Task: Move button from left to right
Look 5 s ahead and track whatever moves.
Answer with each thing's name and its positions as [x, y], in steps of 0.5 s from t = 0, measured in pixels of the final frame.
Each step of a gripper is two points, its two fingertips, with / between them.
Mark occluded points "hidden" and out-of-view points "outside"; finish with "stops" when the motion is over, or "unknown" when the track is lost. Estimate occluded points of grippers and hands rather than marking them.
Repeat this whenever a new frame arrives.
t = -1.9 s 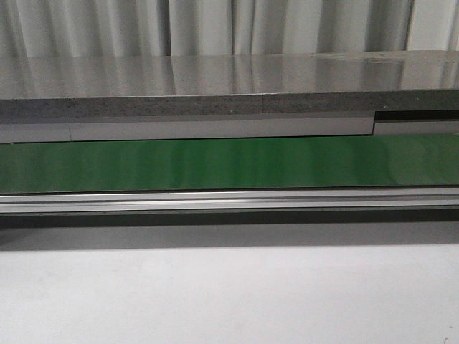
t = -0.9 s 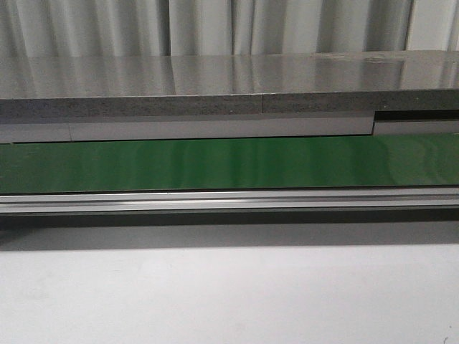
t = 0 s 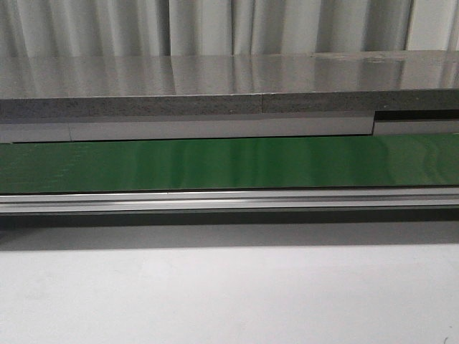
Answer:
black push button with yellow cap: hidden hidden hidden hidden hidden hidden hidden hidden hidden [2, 152] [14, 156]

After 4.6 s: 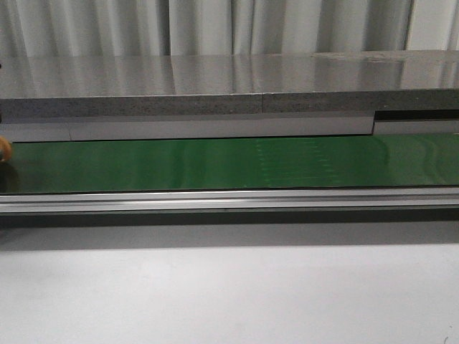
black push button with yellow cap: [2, 152] [17, 157] [37, 160] [67, 160] [97, 159] [127, 158] [162, 158] [195, 158] [226, 157] [258, 156] [290, 156]
robot's right gripper: outside outside outside outside outside outside outside outside outside [449, 64]/outside [347, 91]/[403, 102]

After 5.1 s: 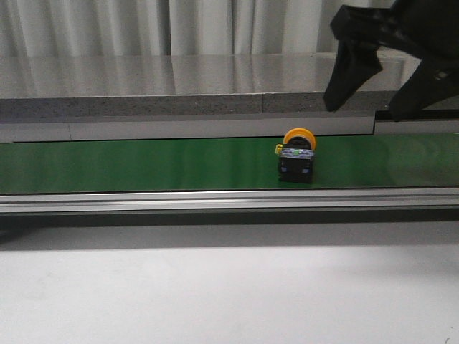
black push button with yellow cap: [297, 156] [322, 141] [347, 126] [366, 115] hidden hidden hidden hidden hidden hidden hidden
robot's right gripper: [332, 104]/[386, 113] [309, 151]/[359, 157] [318, 162]/[350, 165] [357, 102]/[390, 104] outside outside outside outside outside outside outside

